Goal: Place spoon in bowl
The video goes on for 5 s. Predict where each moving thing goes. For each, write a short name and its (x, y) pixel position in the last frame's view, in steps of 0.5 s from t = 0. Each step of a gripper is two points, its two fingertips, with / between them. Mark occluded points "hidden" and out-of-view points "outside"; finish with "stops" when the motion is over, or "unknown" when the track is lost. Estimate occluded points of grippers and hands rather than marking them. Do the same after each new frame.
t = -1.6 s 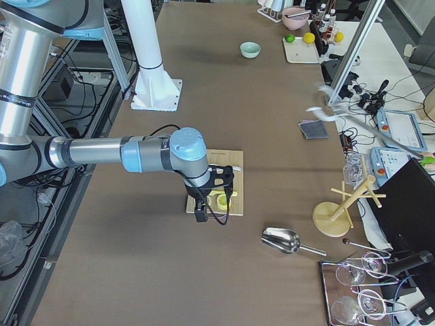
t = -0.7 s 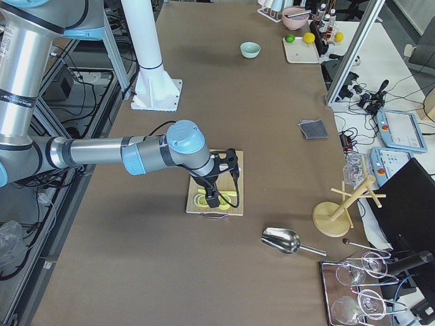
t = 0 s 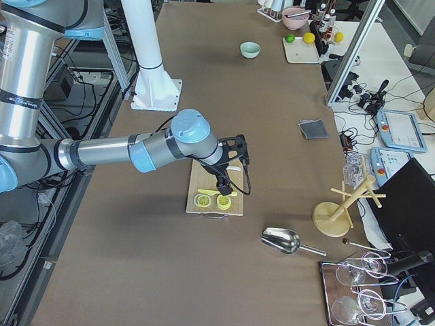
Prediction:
pale green bowl: (250, 50) (250, 50) (250, 50) (250, 50) (250, 50) (253, 54) (250, 65) (245, 77) (241, 88) stops
robot's left gripper: outside (260, 1)/(253, 7) (253, 29)/(249, 33) (254, 41)/(251, 46) (252, 49)/(250, 52) (254, 53)/(254, 54) (255, 63)/(255, 63) (248, 81)/(248, 81) (242, 88)/(241, 89) (249, 66)/(247, 71) (254, 33)/(249, 37)
robot's right gripper: (226, 167)/(230, 191) (231, 166)/(235, 188) (239, 158)/(238, 179) (239, 157)/(238, 177) (239, 157)/(238, 177) (239, 157)/(238, 176) (239, 156)/(238, 176) (239, 156)/(239, 176) (239, 156)/(239, 175) (239, 154)/(239, 173) (236, 148)/(235, 166)

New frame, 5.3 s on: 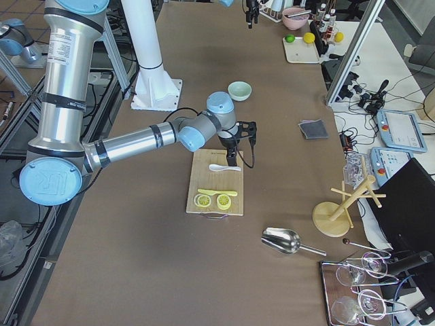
white spoon: (224, 168) (224, 168) (224, 168) (224, 168) (229, 155) (235, 142) (239, 128) (240, 109) (241, 92) stops
robot's right gripper: (235, 150)/(234, 167) (232, 159)/(232, 174) (233, 163)/(232, 176) (232, 166)/(232, 175) (233, 169)/(232, 171) (240, 155)/(239, 157) (247, 125)/(246, 127) (244, 97)/(242, 99) (245, 93)/(243, 95) (245, 89)/(244, 91) (250, 85)/(245, 93)

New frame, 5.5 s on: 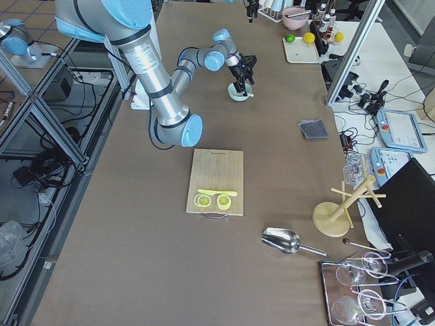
robot's left gripper: (255, 20)/(250, 25) (255, 8)/(253, 12) outside/(253, 0) outside outside outside stops
robot's right gripper: (253, 85)/(246, 96) (250, 99)/(249, 111) (251, 121)/(255, 136) (240, 162)/(246, 180) (221, 204)/(224, 228) (211, 219)/(213, 244) (213, 234)/(219, 259) (219, 221)/(223, 246) (209, 204)/(209, 228) (203, 203)/(201, 227) (205, 200)/(204, 224)

